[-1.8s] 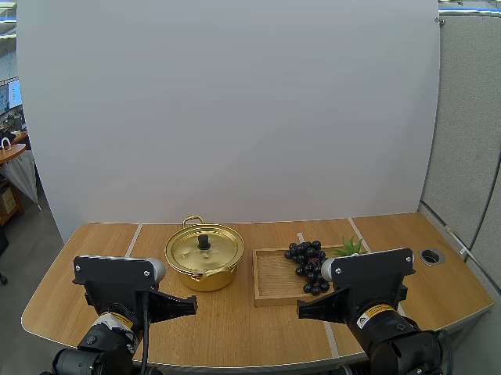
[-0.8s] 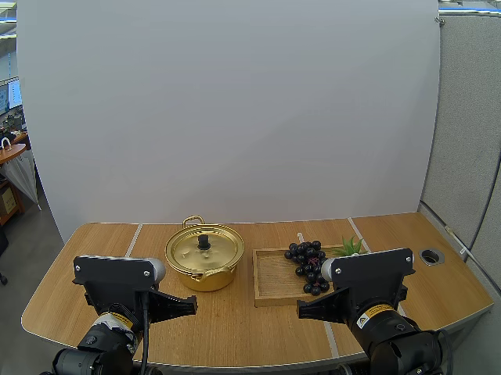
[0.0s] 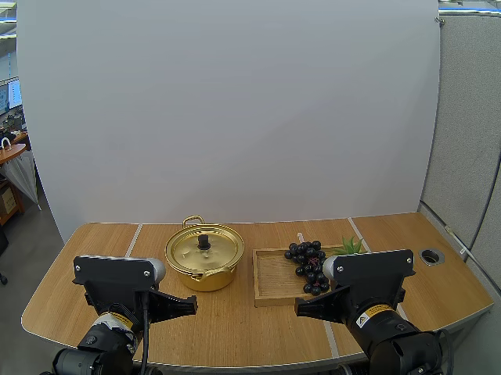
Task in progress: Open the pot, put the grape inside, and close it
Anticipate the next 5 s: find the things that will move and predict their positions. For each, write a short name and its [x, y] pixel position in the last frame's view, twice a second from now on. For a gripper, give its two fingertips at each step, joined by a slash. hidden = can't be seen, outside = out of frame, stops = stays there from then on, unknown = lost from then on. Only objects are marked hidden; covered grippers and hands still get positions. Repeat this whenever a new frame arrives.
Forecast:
robot's left gripper: [154, 277]/[154, 277] [134, 209]/[134, 209] [113, 172]/[113, 172] [142, 181]/[142, 181] [173, 199]/[177, 199] [156, 196]/[196, 199] [158, 199]/[196, 205] [173, 199]/[206, 212] [194, 203]/[221, 216] [196, 229]/[219, 242] [195, 232]/[218, 245]
robot's right gripper: [338, 286]/[338, 286] [348, 224]/[348, 224] [355, 205]/[355, 205] [340, 193]/[340, 193] [320, 214]/[320, 214] [320, 219]/[326, 219] [299, 205]/[340, 205] [299, 212]/[340, 212] [300, 218]/[341, 218] stops

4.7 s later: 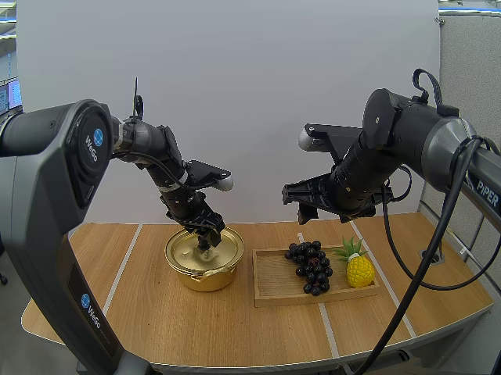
gold pot lid with black knob: [204, 248] [204, 248] [205, 248] [202, 197] [180, 74] hidden hidden hidden hidden hidden hidden
robot's left gripper: [195, 230]/[218, 243] [196, 235]/[218, 248] [201, 243]/[212, 249] [199, 216]/[208, 221] [167, 50]/[180, 57] outside outside stops
robot's right gripper: [300, 219]/[341, 218] [300, 219]/[341, 218] [300, 219]/[341, 218] [300, 219]/[341, 219] [299, 219]/[341, 219] [295, 207]/[336, 209] [293, 211]/[330, 211] [291, 236]/[325, 235] [293, 246]/[325, 244] [293, 259]/[324, 257] [294, 271]/[323, 269]

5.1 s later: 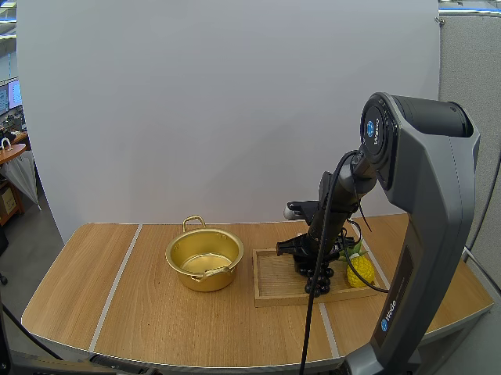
bunch of dark grapes: [313, 268] [316, 249] [271, 219] [226, 213] [212, 237] [211, 251] [207, 254] stops
robot's right gripper: [297, 271]/[320, 269] [300, 235]/[321, 234] [257, 193]/[279, 188] [203, 197]/[224, 191] [189, 228]/[208, 223] [195, 258]/[212, 252] [196, 269]/[213, 263] [186, 259]/[213, 249] [179, 227]/[209, 218] [183, 211]/[217, 203] [201, 213]/[240, 202]

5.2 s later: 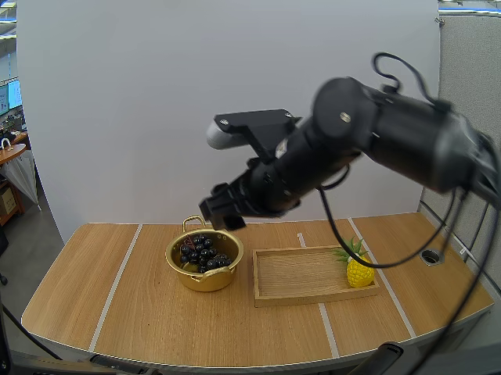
gold pot lid with black knob: hidden hidden hidden hidden hidden hidden [203, 197] [204, 223] [206, 240] [206, 243] [206, 245]
robot's left gripper: outside outside outside outside outside [187, 91]/[199, 98] [198, 176]/[206, 182] [201, 216]/[208, 222] [203, 232]/[210, 237] [203, 241]/[210, 246] [203, 242]/[210, 247]
robot's right gripper: [215, 225]/[255, 211] [279, 256]/[284, 254] [293, 267]/[293, 267] stops

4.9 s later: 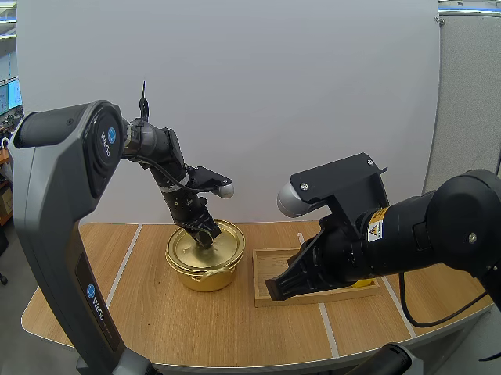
robot's left gripper: [203, 241]/[210, 247] [202, 245]/[209, 250] [201, 245]/[208, 250] [195, 208]/[213, 223] [193, 170]/[213, 188] [192, 206]/[210, 220] [192, 225]/[210, 239] [195, 233]/[209, 243] [198, 235]/[205, 240] [197, 226]/[204, 233] [200, 232]/[208, 238]

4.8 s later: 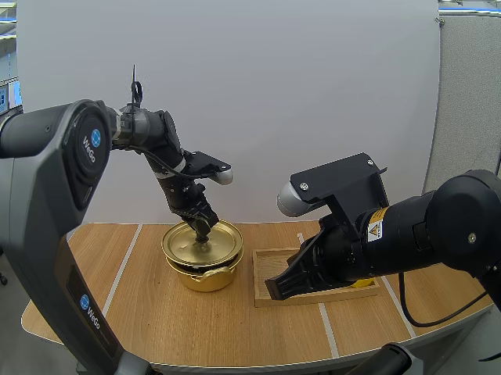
robot's left gripper: [199, 227]/[207, 233] [200, 231]/[208, 237] [202, 234]/[209, 240] [197, 238]/[215, 251] [196, 231]/[215, 246] [180, 148]/[206, 170] [143, 90]/[183, 120] [133, 100]/[135, 102] [136, 176]/[136, 176] [151, 211]/[151, 211] [136, 206]/[136, 206]
robot's right gripper: [294, 267]/[294, 267] [294, 267]/[294, 267] [294, 267]/[294, 267] [294, 267]/[294, 267] [294, 267]/[294, 267] [294, 267]/[294, 267] [303, 258]/[303, 258] [317, 248]/[317, 248] [342, 193]/[342, 193] [345, 195]/[345, 195] [341, 225]/[341, 225]

